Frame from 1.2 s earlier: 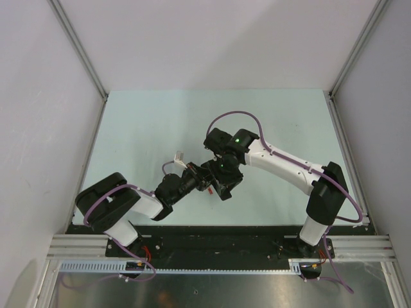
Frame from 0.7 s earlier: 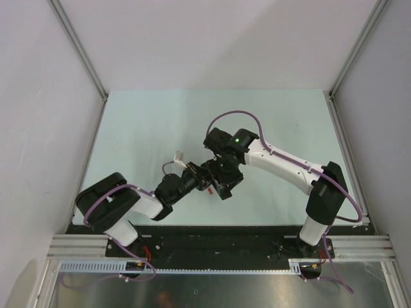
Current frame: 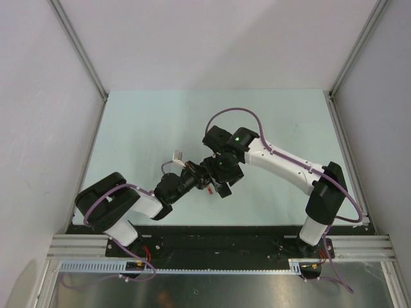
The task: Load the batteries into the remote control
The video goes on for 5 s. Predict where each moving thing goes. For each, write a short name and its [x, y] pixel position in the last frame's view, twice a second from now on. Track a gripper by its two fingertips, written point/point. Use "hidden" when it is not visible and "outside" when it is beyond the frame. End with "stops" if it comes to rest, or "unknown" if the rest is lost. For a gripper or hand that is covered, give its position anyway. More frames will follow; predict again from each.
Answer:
robot's right gripper: [217, 190]/[229, 185] [213, 186]/[228, 180] [229, 166]/[246, 165] [227, 172]/[238, 176] [220, 173]/[226, 176] [216, 179]/[221, 182] [217, 180]/[219, 182] [217, 184]/[218, 184] [217, 189]/[218, 190] stops

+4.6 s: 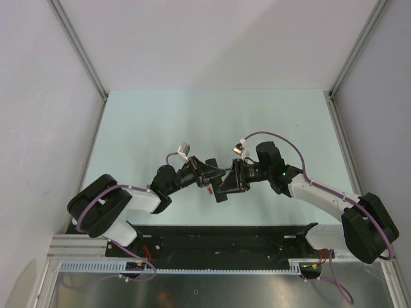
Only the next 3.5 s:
black remote control: [216, 180] [216, 178] [216, 177] [209, 174] [192, 165] stops
robot's left gripper: [226, 172]/[226, 171] [226, 171]/[226, 170] [226, 169]/[226, 168] [216, 155]/[216, 154] [201, 140]/[204, 140] [190, 145]/[191, 146] [188, 152]/[197, 154] [171, 147]/[193, 146]
robot's right gripper: [217, 191]/[218, 191] [217, 187]/[218, 188] [217, 185]/[219, 186] [232, 177]/[239, 176] [248, 182]/[260, 180] [255, 181]/[269, 179] [258, 180]/[272, 178] [260, 179]/[274, 178]

